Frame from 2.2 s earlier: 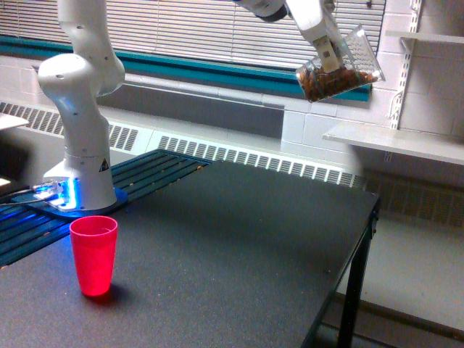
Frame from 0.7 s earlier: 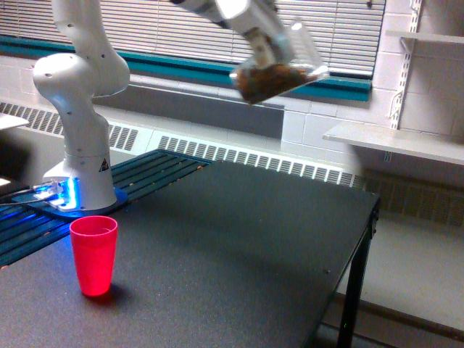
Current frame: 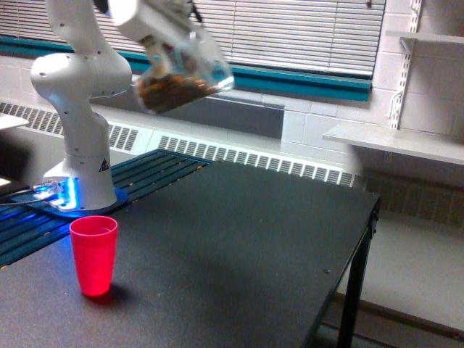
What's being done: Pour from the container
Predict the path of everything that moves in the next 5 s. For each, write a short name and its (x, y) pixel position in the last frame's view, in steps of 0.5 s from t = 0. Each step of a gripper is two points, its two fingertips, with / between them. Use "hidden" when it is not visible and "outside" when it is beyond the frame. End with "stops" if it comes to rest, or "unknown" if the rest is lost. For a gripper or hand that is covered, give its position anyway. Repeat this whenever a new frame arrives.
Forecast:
clear plastic cup: (185, 71) (131, 89) (99, 102) (73, 115) (65, 126) (59, 132) (53, 137) (47, 141) (46, 145) (47, 148) (45, 149)
pile of almonds: (172, 92) (119, 109) (88, 118) (62, 127) (54, 134) (49, 139) (44, 144) (39, 148) (40, 152) stops
gripper: (182, 88)/(185, 90) (129, 104)/(132, 106) (92, 117)/(96, 118) (69, 124)/(73, 125) (61, 132)/(65, 133) (47, 137)/(51, 138) (44, 143)/(48, 144) (42, 146)/(45, 147) (42, 151)/(45, 152) (44, 152)/(47, 153) (39, 153)/(42, 154)

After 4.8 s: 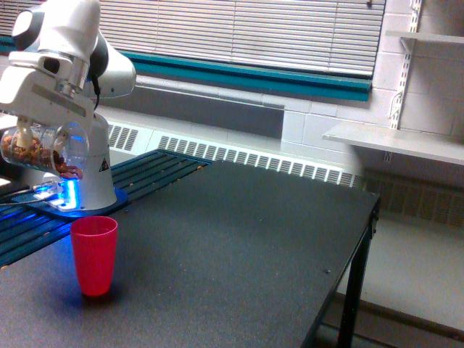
clear plastic cup: (45, 149) (44, 148) (44, 147) (46, 144) (45, 143) (44, 143) (43, 142) (43, 141) (41, 138) stops
gripper: (41, 153)/(44, 154) (38, 151)/(42, 152) (41, 150)/(45, 151) (45, 147)/(48, 148) (40, 147)/(43, 148) (40, 146)/(43, 147) (40, 145)/(43, 146) (40, 144)/(43, 146) (37, 142)/(40, 143) stops

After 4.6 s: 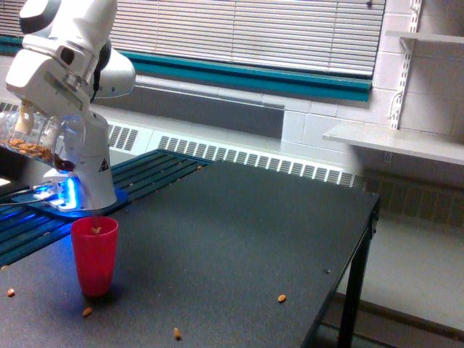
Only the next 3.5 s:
gripper: (37, 140)/(39, 142) (37, 138)/(39, 140) (34, 135)/(37, 137) (34, 135)/(36, 136) (33, 135)/(35, 137) (33, 135)/(35, 136) (35, 132)/(36, 134) (33, 130)/(35, 131)

